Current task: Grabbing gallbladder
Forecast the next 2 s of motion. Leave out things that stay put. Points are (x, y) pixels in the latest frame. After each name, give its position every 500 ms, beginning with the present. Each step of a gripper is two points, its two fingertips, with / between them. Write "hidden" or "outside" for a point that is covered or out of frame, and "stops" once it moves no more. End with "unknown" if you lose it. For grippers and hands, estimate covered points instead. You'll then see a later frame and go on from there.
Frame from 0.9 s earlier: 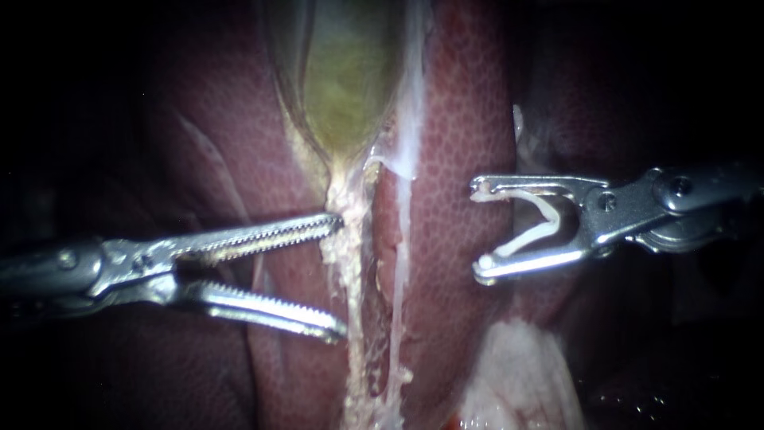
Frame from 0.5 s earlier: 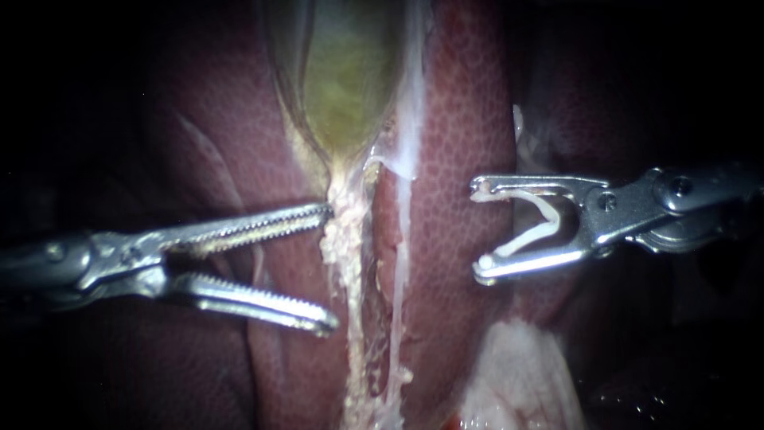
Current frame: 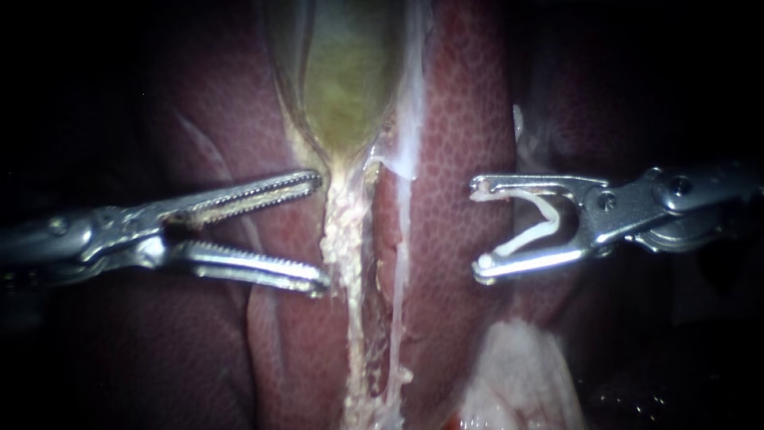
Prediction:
left gripper: (320, 180)/(328, 284) (329, 178)/(347, 259) (334, 189)/(347, 230) (320, 195)/(323, 205) (296, 186)/(300, 195)

